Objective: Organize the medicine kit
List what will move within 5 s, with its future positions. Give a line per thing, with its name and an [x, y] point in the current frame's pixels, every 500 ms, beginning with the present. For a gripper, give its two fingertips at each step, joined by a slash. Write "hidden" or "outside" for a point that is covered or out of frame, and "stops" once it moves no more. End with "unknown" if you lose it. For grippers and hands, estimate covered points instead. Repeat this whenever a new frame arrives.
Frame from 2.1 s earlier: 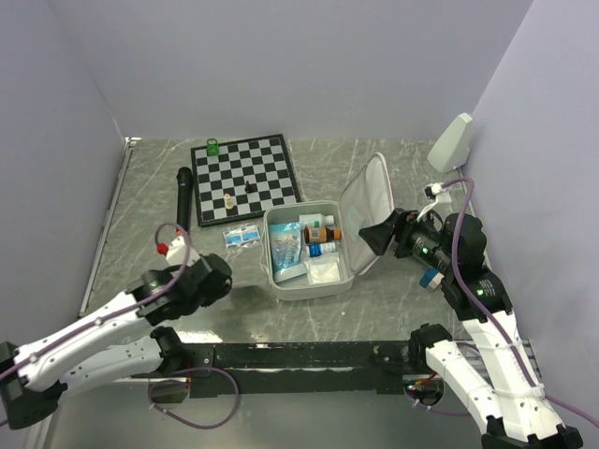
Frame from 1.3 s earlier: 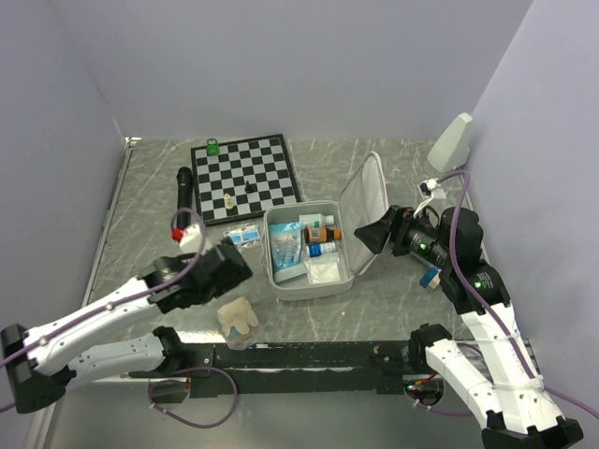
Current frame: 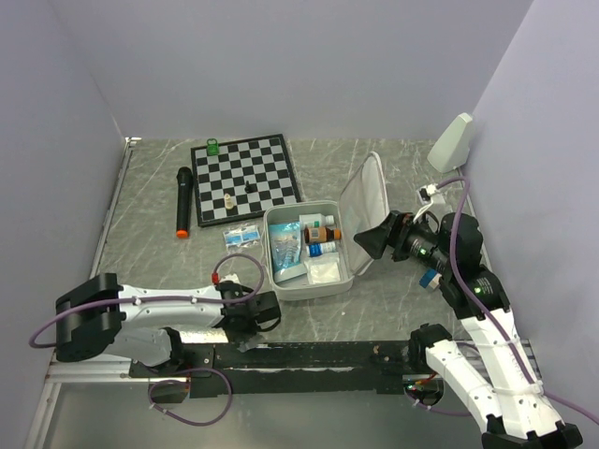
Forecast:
bag of beige gloves: [245, 326] [269, 256] [294, 201] [344, 183] [352, 186] [355, 190] [355, 188] [353, 184] [353, 184] [354, 187] [356, 192]
robot's left gripper: [242, 337]/[245, 336] [271, 272]/[272, 271] [308, 206]/[310, 205] [351, 194]/[353, 193] [359, 198]/[360, 197] [358, 201]/[361, 198] [361, 201]/[364, 198] [361, 188]/[361, 187] [362, 186]/[362, 185] [361, 189]/[361, 189] [362, 202]/[363, 199]
robot's right gripper: [355, 236]/[377, 234] [355, 236]/[377, 234] [352, 227]/[372, 226] [354, 222]/[372, 222] stops

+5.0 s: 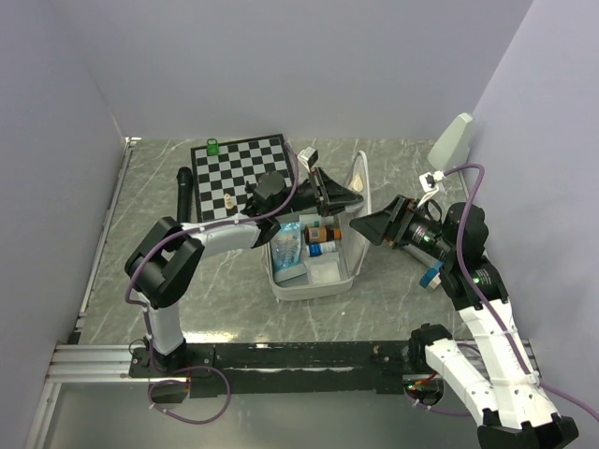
grey zippered medicine case: [318, 234] [314, 235] [311, 236] [311, 237] [321, 234] [331, 234] [328, 234] stops
bag of beige gloves: [356, 192] hidden hidden hidden [356, 198] [375, 195] [368, 194] hidden [363, 196] stops
robot's left gripper: [362, 201]/[363, 199] [353, 207]/[361, 194] [337, 194]/[346, 184] [334, 188]/[345, 182] [365, 185]/[376, 179] [357, 180]/[368, 173] [357, 176]/[364, 173] [372, 195]/[379, 193] [310, 158]/[332, 157] [218, 247]/[240, 233] [222, 241]/[243, 227]
robot's right gripper: [352, 220]/[369, 221] [352, 220]/[369, 221] [352, 220]/[369, 221] [350, 219]/[367, 221] [354, 215]/[375, 220] [366, 215]/[388, 224] [360, 211]/[380, 219] [358, 212]/[376, 218] [357, 213]/[374, 218] [355, 212]/[373, 218] [353, 217]/[371, 223]

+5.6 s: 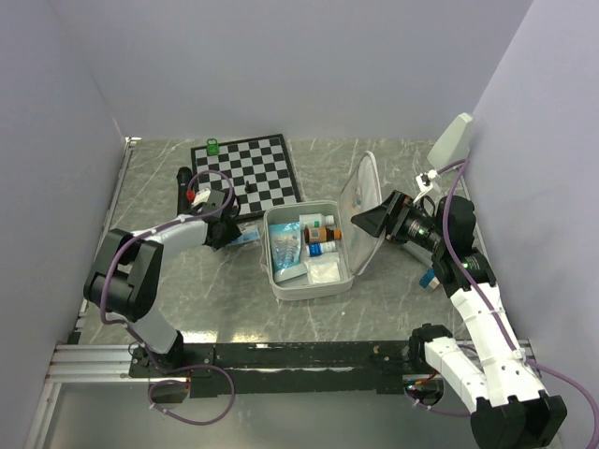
grey zippered medicine case: [323, 234] [322, 234] [322, 234] [321, 234] [320, 234] [319, 234] [319, 234] [319, 234] [318, 235] [312, 242] [308, 248]
clear bag of blue wipes: [241, 237] [240, 245] [231, 242] [240, 215] [293, 193] [342, 186] [353, 189] [358, 195] hidden hidden hidden
robot's left gripper: [223, 244]/[234, 237] [226, 243]/[226, 243] [217, 245]/[217, 245] [225, 203]/[225, 203] [306, 173]/[306, 173] [345, 170]/[345, 170] [357, 168]/[357, 168] [367, 187]/[367, 187] [353, 192]/[374, 185] [346, 176]/[354, 174] [321, 190]/[338, 186]

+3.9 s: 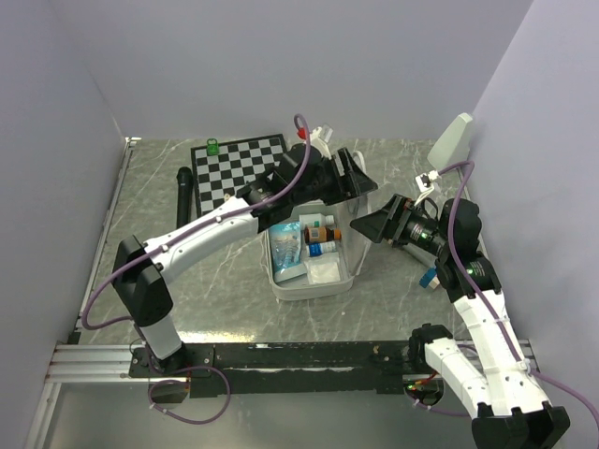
grey zippered medicine case: [318, 234] [313, 242] [308, 248] [308, 248] [308, 248] [309, 249] [311, 251] [329, 251] [328, 251] [327, 249] [325, 246]
robot's left gripper: [356, 192]/[376, 186] [344, 174]/[353, 172] [335, 186]/[350, 182] [255, 238]/[273, 230] [244, 242]/[260, 230] [264, 241]/[278, 232] [278, 228]/[292, 223] [305, 212]/[321, 211] [251, 223]/[270, 217] [274, 271]/[291, 266] [279, 260]/[293, 253]
robot's right gripper: [352, 222]/[368, 224] [352, 222]/[369, 224] [353, 224]/[372, 227] [338, 238]/[363, 239] [341, 241]/[367, 244] [330, 252]/[354, 257] [315, 286]/[336, 286] [313, 292]/[337, 292] [336, 269]/[363, 269] [364, 224]/[392, 235] [358, 242]/[382, 251]

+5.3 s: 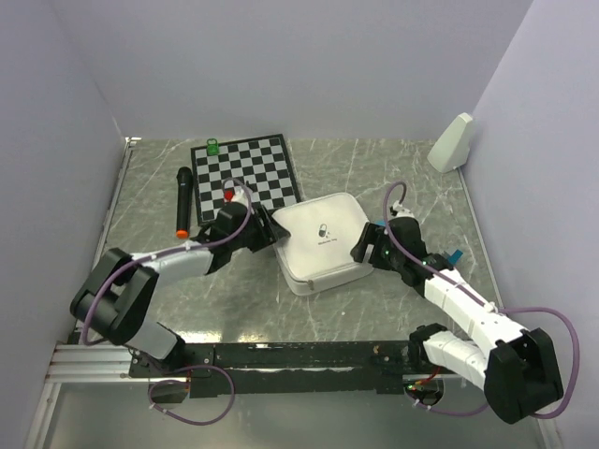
robot's left gripper: [277, 241]/[290, 234] [251, 229]/[269, 221] [266, 257]/[281, 251] [280, 266]/[287, 264] [274, 263]/[281, 260] [276, 260]/[284, 256] [279, 259]/[282, 258] [282, 258]/[282, 258] [281, 266]/[281, 266] [277, 270]/[281, 269] [292, 291]/[315, 293]
robot's right gripper: [351, 252]/[375, 258] [354, 249]/[381, 255] [330, 254]/[354, 254] [327, 257]/[350, 257] stops

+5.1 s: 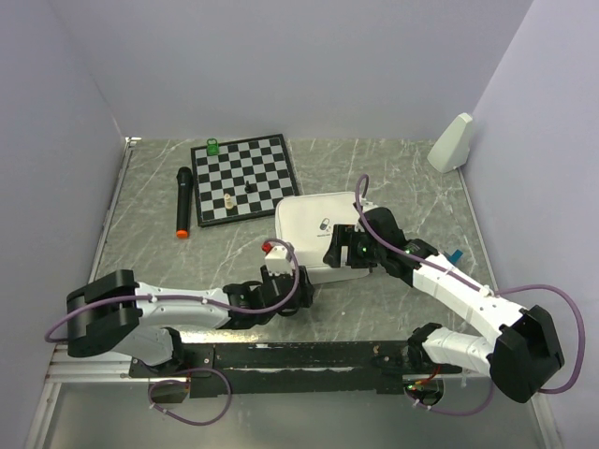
robot's left gripper: [291, 287]/[313, 288] [283, 272]/[305, 269] [284, 273]/[292, 271] [259, 275]/[279, 270] [284, 266]/[305, 264] [283, 265]/[290, 264] [252, 272]/[261, 269] [268, 267]/[289, 265] [273, 259]/[287, 260] [272, 269]/[286, 273] [271, 267]/[286, 273]

